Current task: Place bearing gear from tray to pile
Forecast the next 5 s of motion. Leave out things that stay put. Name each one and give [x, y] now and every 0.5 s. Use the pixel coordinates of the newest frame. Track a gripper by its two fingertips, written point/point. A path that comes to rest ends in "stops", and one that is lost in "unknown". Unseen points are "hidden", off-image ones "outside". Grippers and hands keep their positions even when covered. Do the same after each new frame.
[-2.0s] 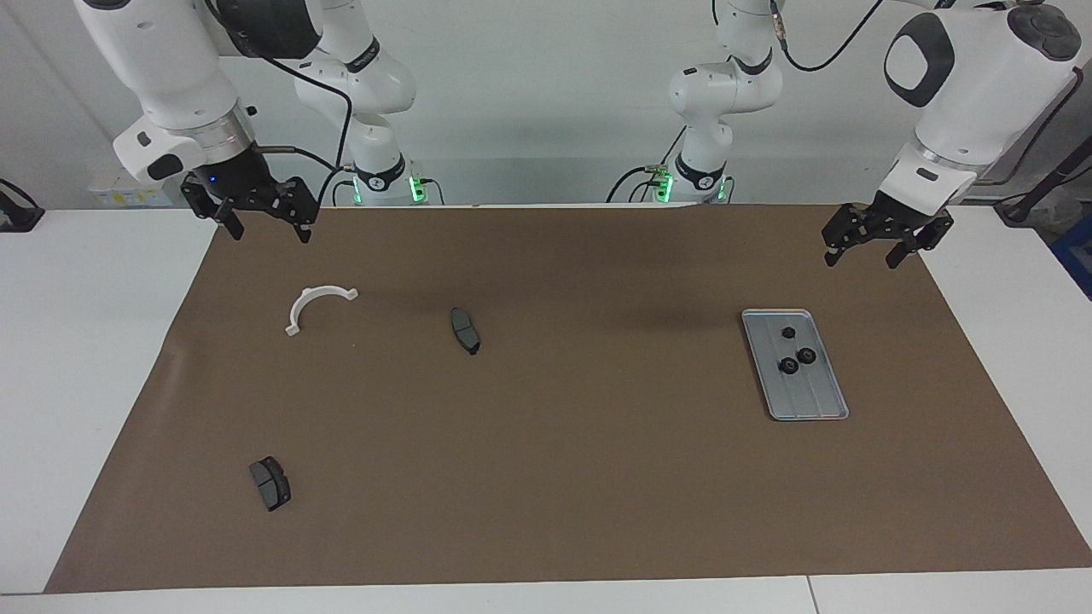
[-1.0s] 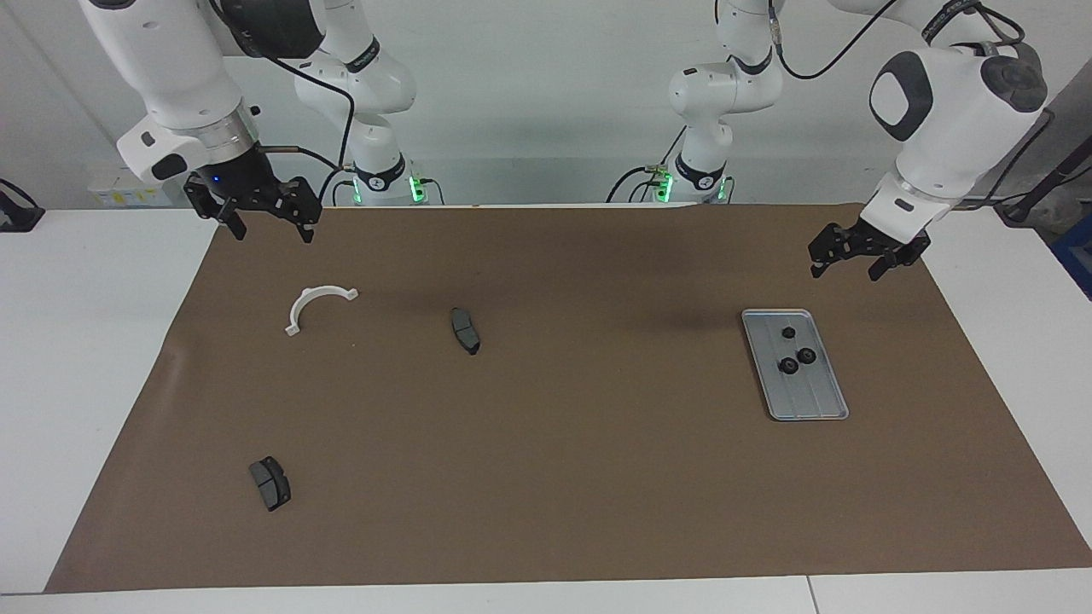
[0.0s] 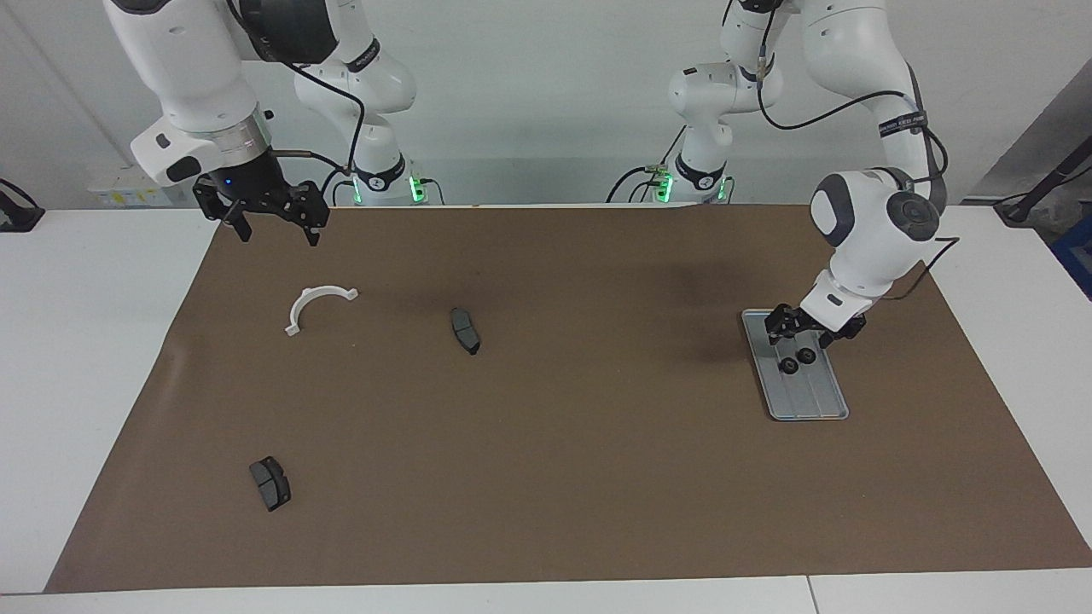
black bearing gear: [788, 365] [788, 365] [788, 365] [788, 365] [788, 365] [788, 365] [784, 366] [756, 373] [672, 369] [602, 359] [560, 355]
robot's left gripper: [777, 342]/[824, 344] [777, 356]/[811, 357] [778, 361]/[807, 363] [779, 366]/[808, 367] [781, 371]/[806, 371] [785, 372]/[802, 372] [786, 375]/[803, 375] [754, 382]/[771, 381] [674, 376]/[689, 371] [595, 363]/[610, 358] [548, 359]/[563, 355]

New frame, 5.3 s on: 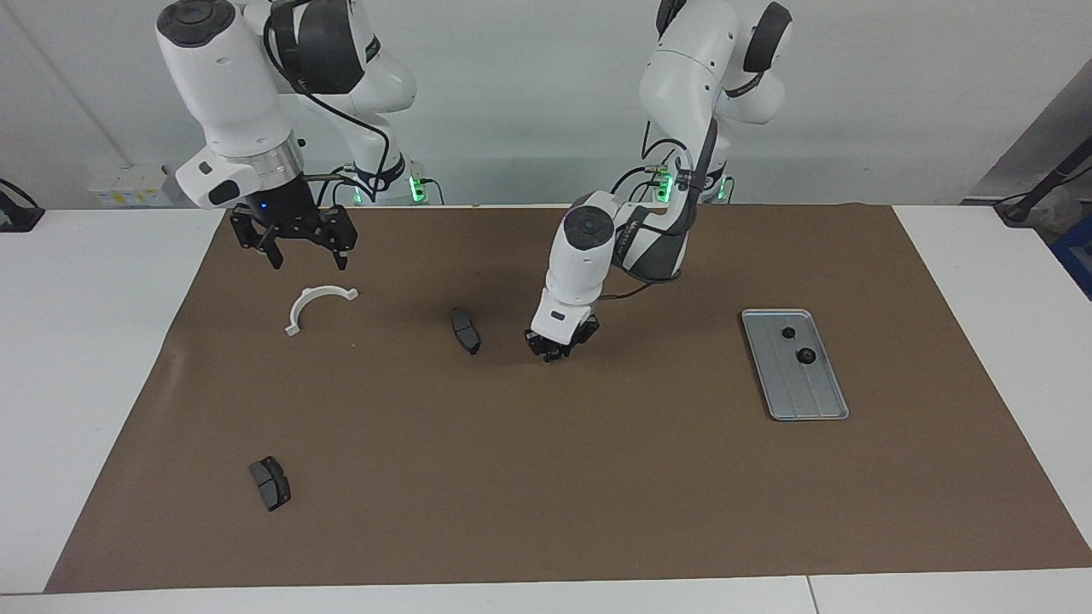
black bearing gear: [549, 355] [553, 355] [553, 355] [553, 355] [553, 355] [553, 355] [551, 356] [527, 366] [444, 382] [387, 381] [345, 373]
robot's left gripper: [545, 361]/[563, 356] [561, 374]/[601, 359] [669, 376]/[710, 361] [772, 355]/[813, 351] [787, 348]/[823, 345] [788, 352]/[818, 342] [794, 360]/[821, 349] [807, 360]/[831, 349] [804, 362]/[827, 351] [801, 362]/[821, 353] [800, 361]/[818, 353]
robot's right gripper: [283, 264]/[342, 265] [381, 289]/[437, 291] [475, 303]/[527, 306] [511, 336]/[560, 339] [533, 356]/[579, 357] [534, 360]/[572, 361] [548, 361]/[564, 361] [525, 373]/[542, 374] [432, 383]/[450, 385] [370, 388]/[388, 388] [335, 379]/[352, 379]

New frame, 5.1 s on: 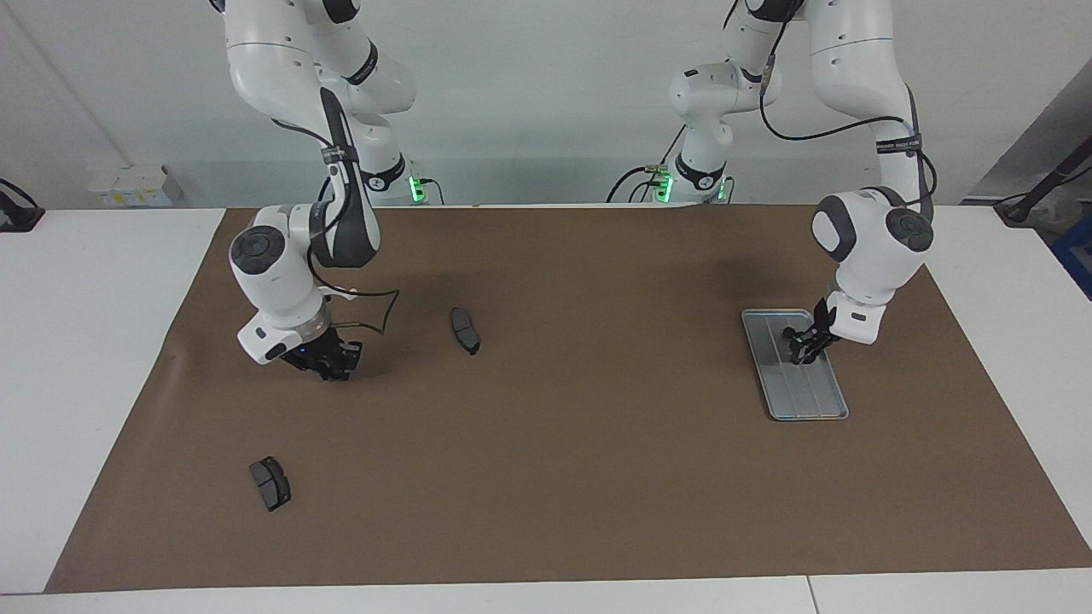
black bearing gear: [802, 356] [802, 357] [797, 361] [730, 366] [635, 359] [568, 351] [555, 351] stops
robot's left gripper: [800, 361]/[817, 353] [802, 360]/[815, 354] [797, 368]/[810, 362] [733, 374]/[746, 366] [635, 366]/[647, 356] [566, 359]/[580, 351] [546, 365]/[570, 351] [617, 374]/[650, 353] [724, 350]/[760, 337] [774, 331]/[808, 325] [783, 325]/[815, 320]
robot's right gripper: [328, 376]/[345, 376] [309, 369]/[347, 370] [285, 372]/[336, 373] [266, 352]/[322, 353] [259, 324]/[315, 325] [279, 324]/[334, 324] [309, 316]/[364, 317] [380, 315]/[433, 319] [456, 334]/[507, 340] [512, 343]/[559, 347] [537, 350]/[581, 353]

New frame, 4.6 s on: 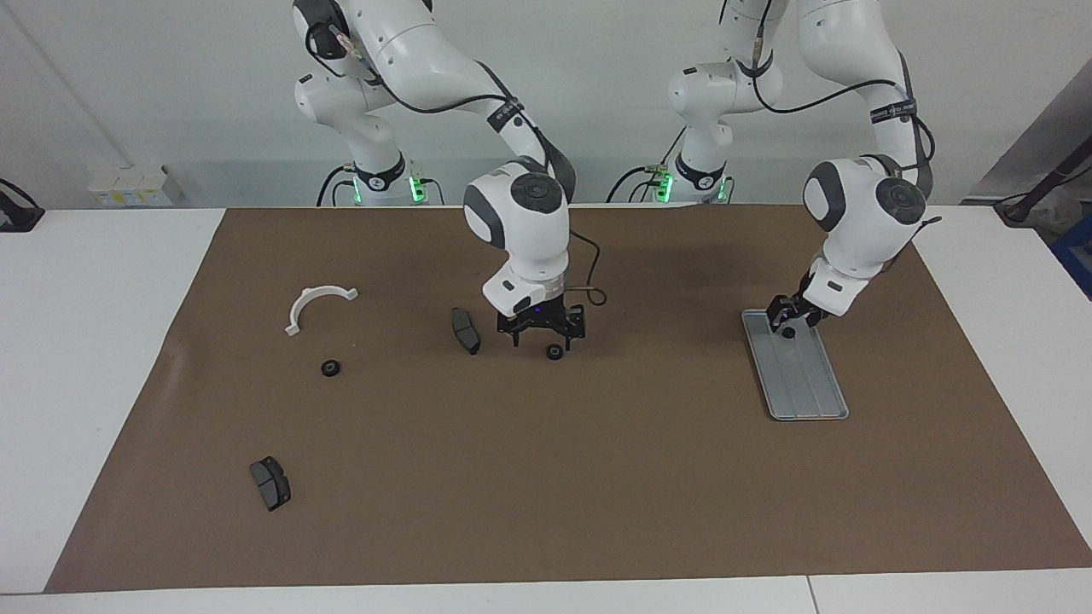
black bearing gear: [555, 351] [555, 351] [556, 351] [540, 356] [466, 333] [428, 329] [410, 329] stops
small black bearing gear: [788, 333] [788, 333] [788, 333] [788, 333] [788, 333] [787, 333] [789, 334] [774, 340] [696, 341] [604, 344] [567, 340]
robot's left gripper: [778, 330]/[811, 324] [783, 326]/[815, 321] [782, 332]/[810, 327] [781, 337]/[806, 332] [780, 337]/[802, 332] [783, 337]/[798, 334] [786, 337]/[796, 335] [783, 344]/[793, 341] [699, 347]/[709, 343] [597, 352]/[607, 346] [554, 342]/[565, 337]
robot's right gripper: [518, 343]/[565, 347] [538, 351]/[581, 353] [549, 355]/[570, 356] [538, 359]/[555, 361] [455, 335]/[472, 339] [412, 325]/[429, 329] [396, 329]/[419, 334] [377, 331]/[421, 339] [330, 320]/[383, 326] [285, 280]/[346, 282] [253, 250]/[316, 253]

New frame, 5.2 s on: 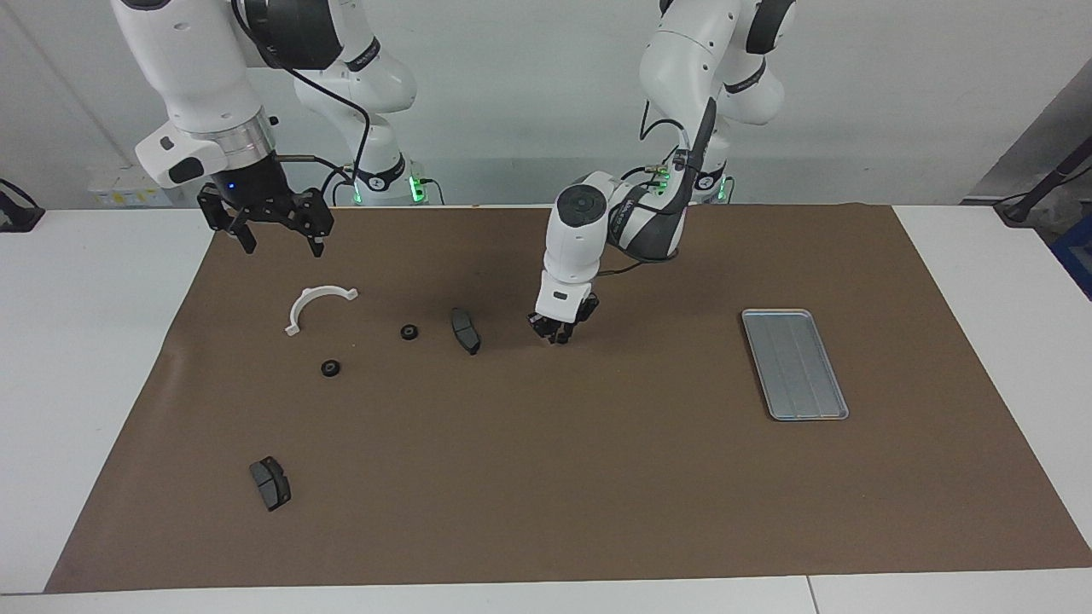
small black bearing gear: [561, 338] [561, 338] [561, 338] [561, 338] [561, 338] [561, 338] [561, 338] [561, 338] [545, 353] [447, 386] [390, 411]
robot's left gripper: [551, 342]/[565, 336] [598, 366]/[636, 346] [748, 313]/[792, 298] [869, 278]/[914, 265] [845, 278]/[895, 269] [807, 276]/[862, 271] [789, 267]/[845, 263] [788, 265]/[844, 261] [793, 265]/[849, 261] stops
robot's right gripper: [253, 248]/[316, 251] [257, 246]/[320, 250] [311, 272]/[370, 272] [398, 318]/[451, 317] [484, 330]/[532, 328] [527, 331]/[571, 329] [546, 338]/[577, 337] [557, 342]/[570, 342] [539, 356]/[551, 357] [433, 394]/[446, 395] [383, 413]/[396, 414]

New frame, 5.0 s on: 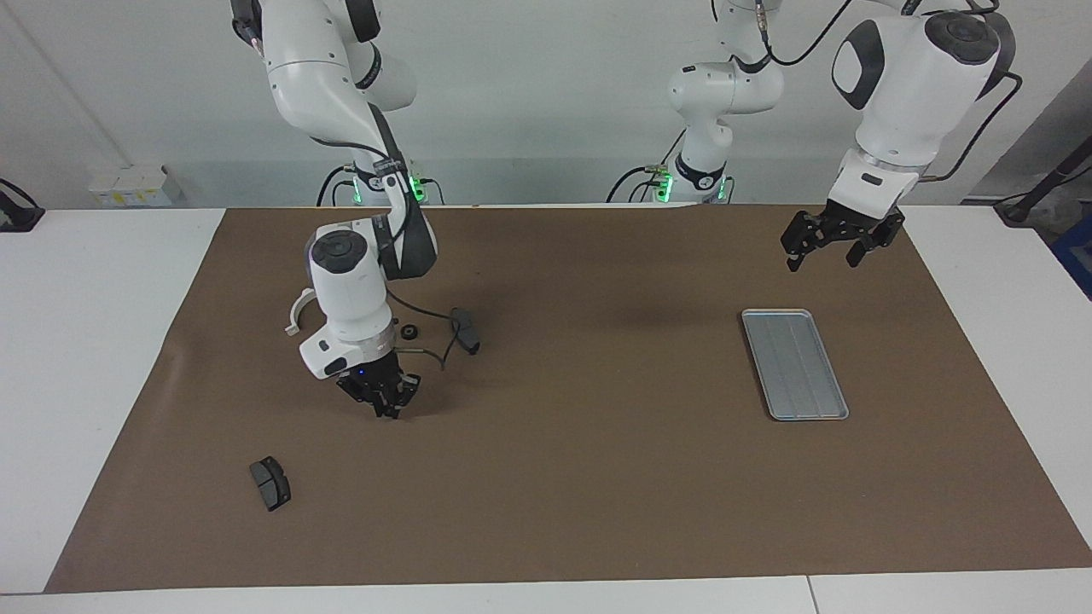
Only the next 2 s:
robot's right gripper: [382, 414]/[394, 415] [354, 411]/[400, 416] [305, 338]/[360, 346] [249, 248]/[310, 256] [235, 227]/[295, 236]

